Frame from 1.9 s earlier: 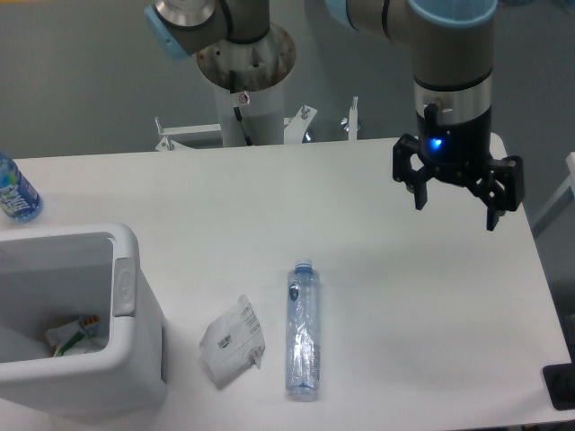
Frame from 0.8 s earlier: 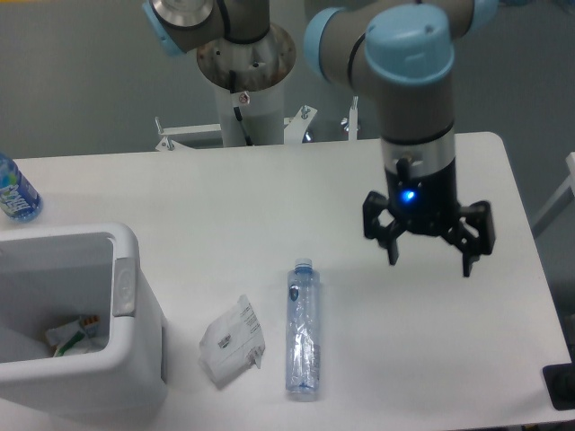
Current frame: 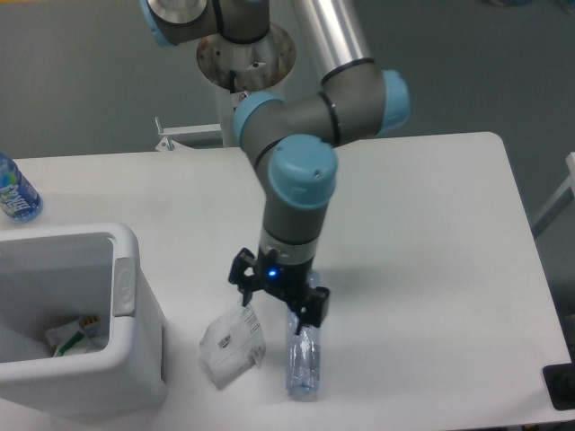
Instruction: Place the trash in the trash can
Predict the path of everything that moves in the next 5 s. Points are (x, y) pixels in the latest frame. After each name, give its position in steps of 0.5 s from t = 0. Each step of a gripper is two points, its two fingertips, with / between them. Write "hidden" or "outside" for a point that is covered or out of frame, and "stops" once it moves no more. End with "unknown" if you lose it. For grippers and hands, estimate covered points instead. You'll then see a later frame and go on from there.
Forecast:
crumpled white wrapper: (232, 343) (232, 343) (232, 344) (237, 354) (226, 379) (229, 413) (117, 367) (53, 326) (68, 320) (81, 332) (81, 332)
gripper: (296, 327)/(247, 302) (257, 332)/(216, 303) (254, 336)/(215, 308) (239, 331)/(234, 328) (239, 342)/(239, 342) (247, 384)/(247, 384) (186, 331)/(186, 331) (47, 274)/(47, 274) (93, 270)/(16, 241) (293, 305)/(219, 301) (371, 352)/(307, 354)

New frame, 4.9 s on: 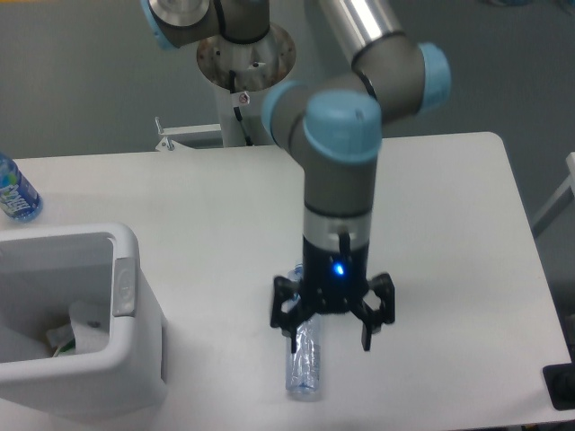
clear plastic bottle: (303, 330) (303, 330) (303, 330) (303, 330) (303, 330) (303, 330) (303, 330) (303, 326) (309, 324) (321, 336) (252, 332)
gripper: (369, 343)/(302, 346) (363, 375)/(306, 372) (341, 366)/(288, 362) (324, 371)/(272, 366) (329, 373)/(278, 369) (327, 373)/(286, 370) (322, 372)/(288, 369) (322, 371)/(291, 369) (330, 374)/(297, 371) (347, 378)/(310, 376) (343, 378)/(299, 378)

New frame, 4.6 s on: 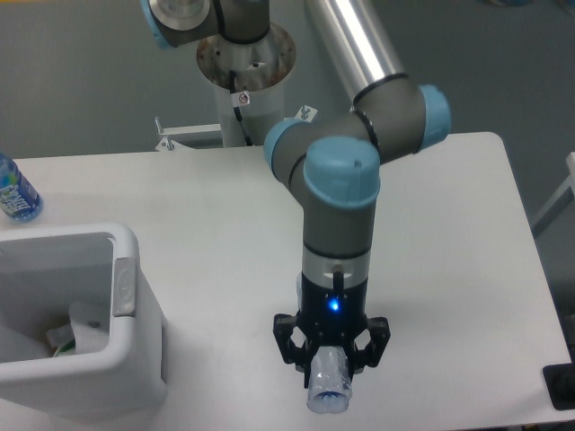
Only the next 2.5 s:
clear plastic bottle: (323, 339) (232, 330) (141, 321) (85, 320) (73, 328) (61, 337)
gripper: (350, 382)/(312, 380) (338, 376)/(292, 377) (213, 373)/(153, 369) (35, 355)/outside (34, 359)/outside (221, 362)/(125, 357)

